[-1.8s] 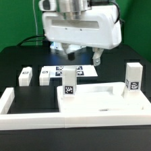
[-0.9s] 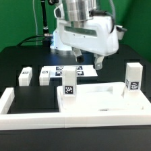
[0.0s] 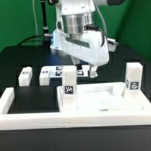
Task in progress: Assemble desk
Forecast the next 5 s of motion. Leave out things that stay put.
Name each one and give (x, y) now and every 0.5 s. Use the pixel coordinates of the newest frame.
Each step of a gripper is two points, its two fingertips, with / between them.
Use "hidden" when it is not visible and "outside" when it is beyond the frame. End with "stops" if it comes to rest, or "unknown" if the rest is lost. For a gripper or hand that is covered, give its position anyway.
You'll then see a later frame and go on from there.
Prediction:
white desk top with legs: (99, 98) (99, 98) (99, 98) (99, 98) (99, 98) (99, 98) (88, 95) (92, 92) (96, 89) (94, 92) (87, 92)
gripper: (79, 70)/(91, 76) (91, 84)/(99, 91) (94, 87)/(103, 95) (98, 90)/(99, 91) (98, 90)/(99, 91) (97, 90)/(99, 91) (73, 86)/(75, 87) (72, 87)/(75, 87) (68, 90)/(70, 89) (68, 99)/(70, 97) (65, 99)/(67, 98)

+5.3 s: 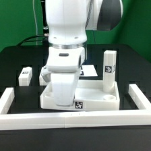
white desk top with legs: (80, 93) (75, 93) (87, 94) (96, 96) (99, 96) (97, 96) (98, 98) (99, 99) stops
gripper: (70, 104)/(70, 103) (67, 105)/(67, 104) (82, 104)/(82, 103) (88, 109)/(88, 108) (94, 109)/(94, 108) (89, 105)/(88, 104) (93, 110)/(93, 109) (92, 110)/(92, 109) (93, 116)/(92, 104) (92, 118)/(91, 104) (75, 89)/(80, 77)

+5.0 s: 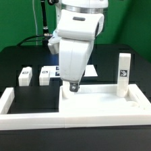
gripper: (75, 89)/(80, 77) (70, 91)/(84, 80) (19, 84)/(42, 76) (17, 84)/(44, 80) (6, 79)/(30, 80) (9, 79)/(29, 79) (15, 74)/(34, 74) (23, 73)/(40, 74) (18, 73)/(37, 74) (21, 71)/(39, 72) (28, 72)/(47, 73)

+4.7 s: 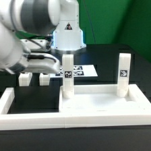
gripper: (24, 72)/(43, 73) (28, 72)/(47, 73) (31, 75)/(49, 76) (32, 74)/(50, 75) (32, 72)/(49, 73) (33, 72)/(51, 72) (33, 74)/(50, 75) (32, 76)/(50, 77) (34, 76)/(51, 77) (38, 76)/(46, 76) (38, 75)/(46, 75)

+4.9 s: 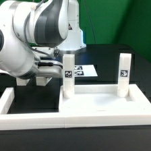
white desk leg: (44, 77) (55, 64) (65, 52) (76, 40) (90, 34) (115, 39) (141, 45) (139, 57) (141, 59) (144, 68) (141, 73)
gripper: (38, 76)/(46, 76) (36, 55)/(45, 55) (62, 32)/(71, 32) (71, 34)/(80, 35) (84, 26)/(95, 26) (107, 26)/(120, 26) (136, 30)/(149, 28) (137, 43)/(150, 41) (136, 44)/(149, 43) (141, 53)/outside (135, 58)/(148, 57)

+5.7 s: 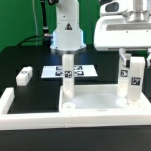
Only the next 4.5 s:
gripper: (131, 67)/(144, 67) (132, 71)/(144, 71) (132, 72)/(144, 72) (124, 72)/outside (124, 72)/outside (119, 64)/(148, 64) (115, 59)/(144, 62) (124, 65)/outside (131, 67)/(148, 69) (133, 67)/(145, 69)

